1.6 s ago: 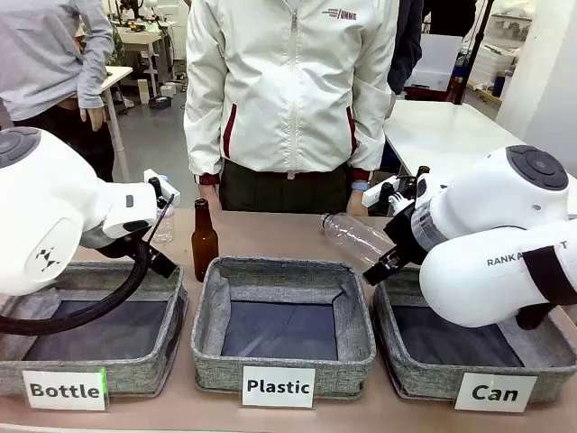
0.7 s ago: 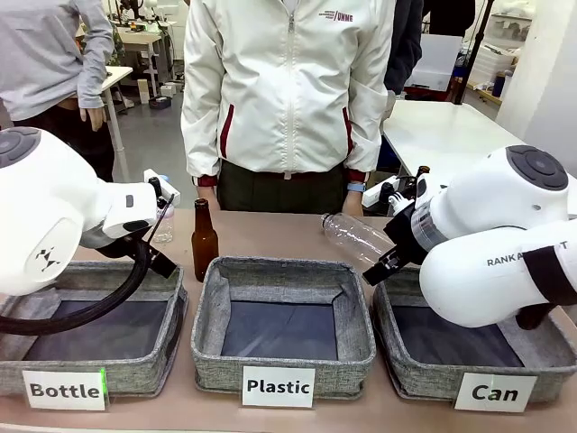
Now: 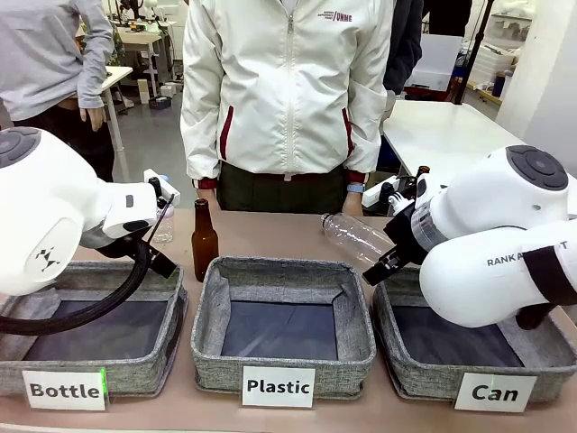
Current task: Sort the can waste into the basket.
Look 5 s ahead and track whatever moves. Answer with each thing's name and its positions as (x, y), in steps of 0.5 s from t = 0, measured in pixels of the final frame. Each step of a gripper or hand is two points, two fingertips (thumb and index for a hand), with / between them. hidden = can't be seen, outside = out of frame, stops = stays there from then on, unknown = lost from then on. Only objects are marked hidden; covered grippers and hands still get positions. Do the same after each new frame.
large clear plastic bottle: (363, 240) (363, 240) (363, 240) (363, 240) (363, 240) (363, 240) (353, 234) (325, 220) (308, 237) (299, 298) (288, 344)
hand on the left: (217, 216)/(211, 229) (218, 217)/(212, 229) (219, 217)/(212, 230) (220, 217)/(214, 230) (225, 216)/(219, 229) (227, 214)/(221, 228) (226, 212)/(220, 226) (226, 211)/(220, 225) (225, 208)/(220, 221) (224, 208)/(219, 221) (220, 211)/(215, 224)
hand on the right: (343, 219)/(352, 232) (345, 219)/(353, 232) (346, 219)/(354, 232) (346, 218)/(354, 230) (345, 203)/(350, 215) (346, 209)/(350, 221) (340, 230)/(344, 249) (324, 204)/(308, 235) (315, 212)/(284, 239) (317, 232)/(285, 253) (323, 213)/(289, 233)
robot's left gripper: (169, 275)/(138, 253) (169, 275)/(138, 253) (165, 255)/(132, 246) outside outside outside outside outside outside (17, 178)/outside (25, 169)/(3, 183)
robot's right gripper: (396, 257)/(367, 278) (396, 257)/(367, 278) (418, 231)/(387, 244) outside/(573, 169) outside outside outside stops

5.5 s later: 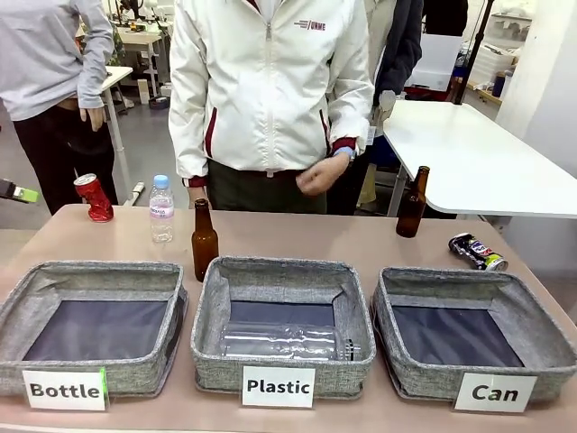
crushed red can: (94, 198) (94, 198) (94, 198) (94, 198) (94, 198) (95, 198) (96, 199) (93, 196) (86, 188) hidden hidden
brown glass bottle: (205, 242) (205, 242) (205, 242) (205, 242) (205, 242) (205, 242) (219, 220) (249, 175) (257, 156) (192, 202) (118, 299)
hand on the left: (208, 214)/(203, 226) (195, 214)/(189, 227) (194, 214)/(188, 227) (201, 212)/(193, 225) (221, 209)/(197, 221) (228, 228)/(191, 239) (236, 223)/(214, 242) (256, 166)/(258, 189) (251, 143)/(263, 156) (208, 171)/(176, 200) (134, 268)/(97, 293)
hand on the right: (301, 179)/(298, 187) (313, 216)/(320, 228) (312, 216)/(319, 229) (314, 216)/(321, 229) (322, 217)/(330, 230) (331, 218)/(339, 231) stops
robot's left gripper: (36, 198)/(30, 198) (59, 196)/(51, 187) (67, 204)/(60, 194) (79, 210)/(73, 194) (91, 209)/(85, 193) (103, 209)/(98, 193) (105, 204)/(104, 193) (110, 200)/(110, 196) (77, 181)/(79, 178) outside outside

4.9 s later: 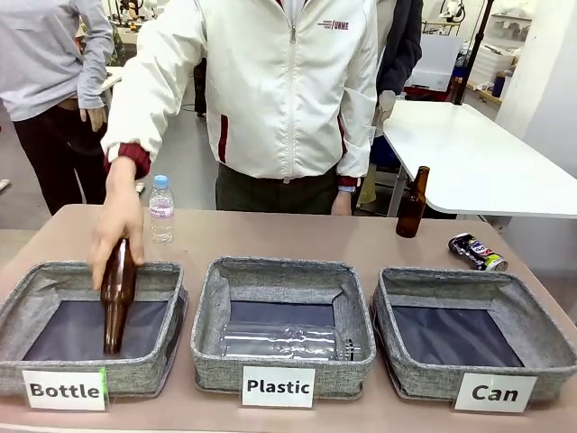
crushed red can: hidden hidden hidden hidden (77, 133) (83, 137) (124, 143) (312, 201) (405, 237) (473, 267) (481, 271)
brown glass bottle: (118, 293) (118, 317) stops
brown glass bottle: (413, 204) (413, 204) (413, 204) (413, 204) (413, 204) (413, 204) (413, 204) (413, 204) (413, 204) (413, 204) (385, 197)
hand on the left: (140, 262)/(97, 288) (122, 272)/(98, 295) (156, 212)/(132, 234) (222, 179)/(217, 192) (203, 204)/(196, 217) (196, 215)/(189, 229) (197, 215)/(190, 228) (218, 215)/(211, 228) (224, 214)/(217, 227) (227, 212)/(220, 226) outside
hand on the right: (332, 217)/(339, 230) (330, 217)/(337, 229) (324, 217)/(332, 230) (315, 217)/(322, 230) (306, 215)/(314, 228) (304, 217)/(312, 229) (309, 216)/(317, 228) (339, 213)/(348, 224) (370, 212)/(384, 219) (401, 212)/(420, 213) (361, 197)/(386, 211)
robot's left gripper: outside outside outside outside/(13, 194) (75, 133)/(93, 136) (87, 139)/(105, 142) (139, 148)/(153, 149) (327, 232)/(327, 224) (439, 224)/(433, 217) (496, 286)/(490, 277) (496, 291)/(485, 275)

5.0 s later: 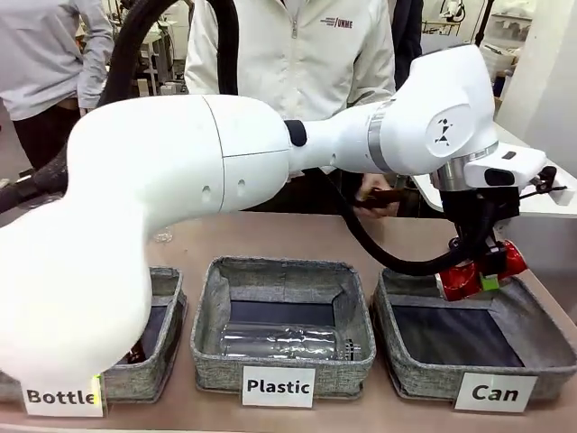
crushed red can: (481, 271) (462, 325) (464, 344) stops
brown glass bottle: (385, 197) (327, 170) (305, 169) (260, 190) (184, 230) (109, 270) (85, 301) (73, 330) (65, 332) stops
hand on the left: outside (298, 165)/(314, 180) (298, 166)/(315, 181) (254, 183)/(257, 203) (192, 219)/(172, 239) (131, 254)/(87, 275) (107, 269)/(57, 292) (92, 279)/(41, 304) (151, 189)/(136, 193) (212, 200)/(204, 209) (231, 215)/(224, 228)
hand on the right: (361, 197)/(386, 211) (331, 164)/(337, 176) (323, 154)/(328, 165) (326, 165)/(332, 177) (328, 186)/(335, 197) (329, 208)/(338, 217) (330, 212)/(339, 220) (331, 212)/(340, 218) (347, 214)/(355, 226) (337, 216)/(344, 229) (331, 216)/(338, 229)
robot's left gripper: (496, 291)/(485, 275) (493, 292)/(480, 272) (493, 286)/(474, 258) (490, 251)/(471, 226) (445, 218)/(428, 198) (407, 262)/(392, 236) (411, 261)/(397, 234) (410, 261)/(397, 234) (391, 230)/(375, 209) (241, 190)/(228, 196) (40, 181)/(68, 216)
robot's right gripper: outside outside outside outside outside outside outside outside outside (575, 263)/outside (452, 255)/(458, 208)

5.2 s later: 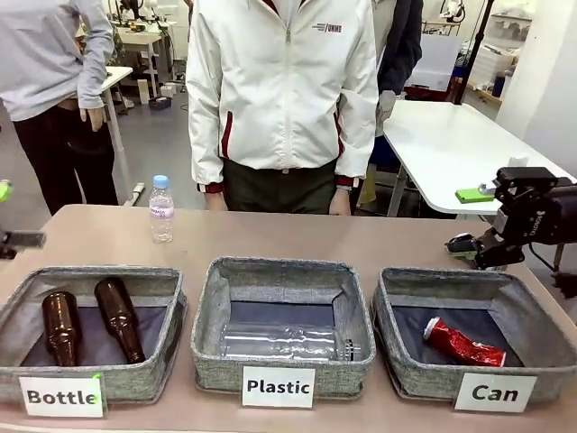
small water bottle with blue cap: (161, 209) (161, 209) (161, 209) (165, 209) (203, 204) (256, 209) (271, 237) (267, 287) (272, 308) (282, 308) (284, 309)
hand on the left: (227, 215)/(220, 228) (227, 217)/(220, 231) (215, 202)/(200, 210) (194, 197)/(173, 204) (207, 203)/(206, 219) (252, 202)/(277, 223) (266, 229)/(296, 249) (270, 246)/(299, 263) (267, 239)/(295, 250) (260, 217)/(287, 219) (240, 211)/(235, 219)
hand on the right: (331, 216)/(338, 228) (333, 217)/(340, 230) (337, 215)/(345, 227) (343, 216)/(351, 229) (353, 219)/(360, 232) (356, 221)/(362, 234) (348, 221)/(355, 234) (344, 220)/(351, 233) (341, 220)/(348, 233) (339, 220)/(346, 233) (331, 220)/(338, 233)
robot's right gripper: (449, 247)/(460, 196) (454, 247)/(464, 196) (453, 247)/(463, 196) (453, 247)/(463, 196) (452, 234)/(437, 194) (521, 212)/(477, 188) (574, 227)/(518, 207) (557, 227)/(504, 213) (532, 231)/(491, 228) (485, 251)/(452, 248) (482, 260)/(449, 257)

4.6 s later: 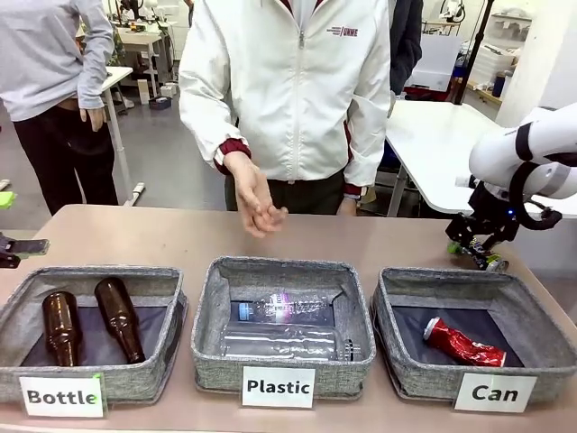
crushed black can: (478, 253) (480, 253) (484, 253) (486, 254) (489, 256) (484, 255) (484, 251) (492, 235) (513, 220) (517, 242) (504, 255)
hand on the left: (259, 212)/(286, 213) (235, 210)/(222, 220) (215, 218)/(207, 231) (215, 221)/(207, 234) (216, 221)/(208, 234) (221, 219)/(213, 232) (230, 219)/(222, 232) (237, 219)/(229, 232) stops
hand on the right: (338, 220)/(345, 233) (329, 220)/(336, 233) (326, 218)/(334, 231) (328, 218)/(336, 231) (329, 217)/(337, 230) (332, 219)/(339, 232) (341, 221)/(348, 234) (347, 222)/(354, 235) stops
robot's right gripper: (484, 254)/(451, 251) (482, 259)/(449, 256) (488, 260)/(454, 257) (492, 265)/(457, 261) (490, 266)/(458, 262) (478, 265)/(463, 263) (473, 264)/(469, 264) (475, 251)/(475, 251) (498, 222)/(498, 222) (495, 278)/(495, 278) (481, 267)/(491, 282)

